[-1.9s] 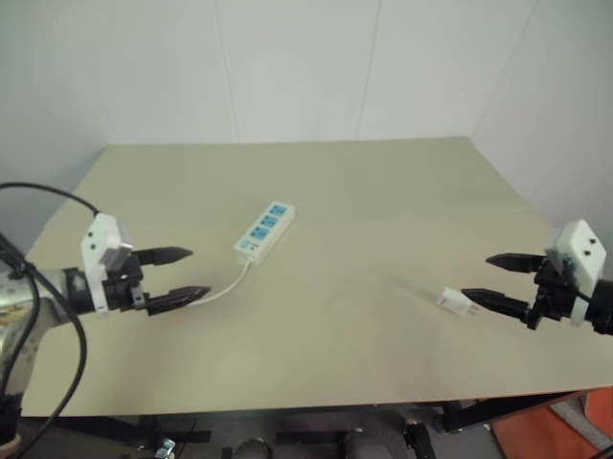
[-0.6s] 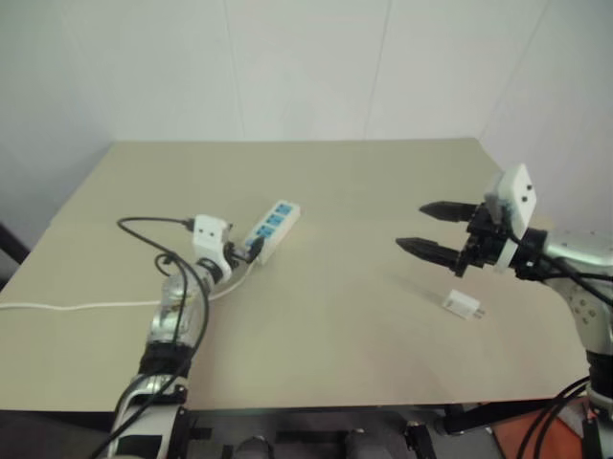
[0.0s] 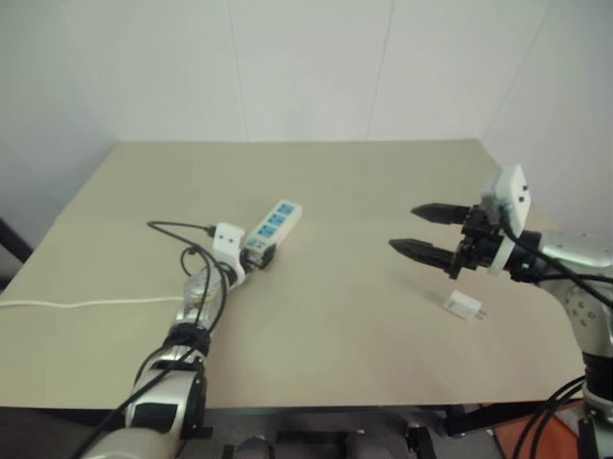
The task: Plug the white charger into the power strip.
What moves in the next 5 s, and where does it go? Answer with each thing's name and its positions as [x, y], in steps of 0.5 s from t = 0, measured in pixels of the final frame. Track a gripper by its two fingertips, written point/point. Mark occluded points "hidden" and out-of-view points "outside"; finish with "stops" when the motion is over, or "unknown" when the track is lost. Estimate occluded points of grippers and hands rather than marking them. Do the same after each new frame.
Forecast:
white power strip with blue sockets: [273, 231] [292, 243] [311, 255] [332, 281] [338, 303] [341, 309] [342, 309] [340, 309] [338, 308] [336, 308] [331, 307]
white charger: [465, 306] [465, 306] [466, 307] [466, 307] [466, 307] [466, 307] [466, 307] [465, 305] [462, 303] [390, 239] [339, 253]
left gripper: [243, 238]/[276, 244] [262, 246]/[289, 258] [280, 254]/[303, 272] [301, 271]/[316, 298] [307, 286]/[315, 319] [310, 290]/[317, 325] [312, 291]/[320, 325] [309, 292]/[319, 326] [306, 292]/[317, 326] [304, 290]/[313, 324] [300, 289]/[308, 322]
right gripper: [411, 211]/[388, 242] [412, 206]/[389, 236] [413, 201]/[389, 231] [420, 199]/[396, 228] [439, 204]/[414, 231] [464, 242]/[439, 263] [461, 280]/[442, 304] [456, 291]/[440, 318] [453, 290]/[441, 308] [382, 226]/[372, 239] [333, 241]/[323, 252]

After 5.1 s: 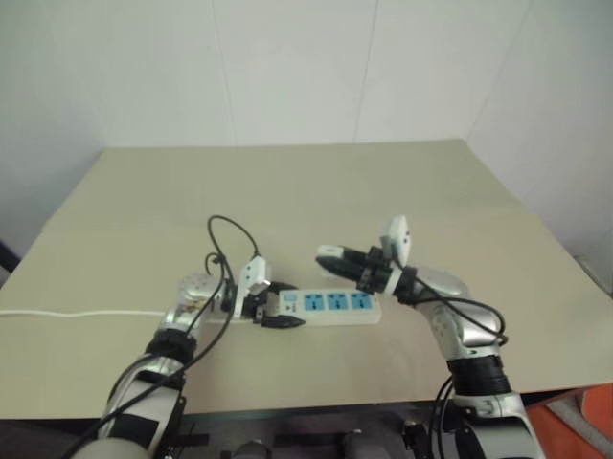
white power strip with blue sockets: [329, 307] [328, 309] [326, 312] [326, 312] [326, 312] [327, 312] [329, 314] [331, 316] [323, 317] stops
white charger: [330, 261] [312, 279] [305, 284] [304, 284] [302, 286] [304, 289] [311, 293] [318, 297] [308, 300] stops
left gripper: [299, 289]/[306, 321] [296, 291]/[304, 324] [294, 294]/[302, 328] [294, 294]/[301, 328] [293, 294]/[301, 328] [294, 294]/[302, 329] [298, 296]/[306, 330] [301, 297]/[308, 332] [293, 299]/[300, 333] stops
right gripper: [325, 249]/[315, 259] [306, 267]/[297, 280] [299, 273]/[290, 286] [298, 273]/[289, 287] [297, 275]/[288, 289] [299, 278]/[290, 293] [306, 281]/[297, 298] [312, 285]/[305, 303] [303, 287]/[295, 306] [310, 288]/[303, 314] [317, 292]/[313, 316]

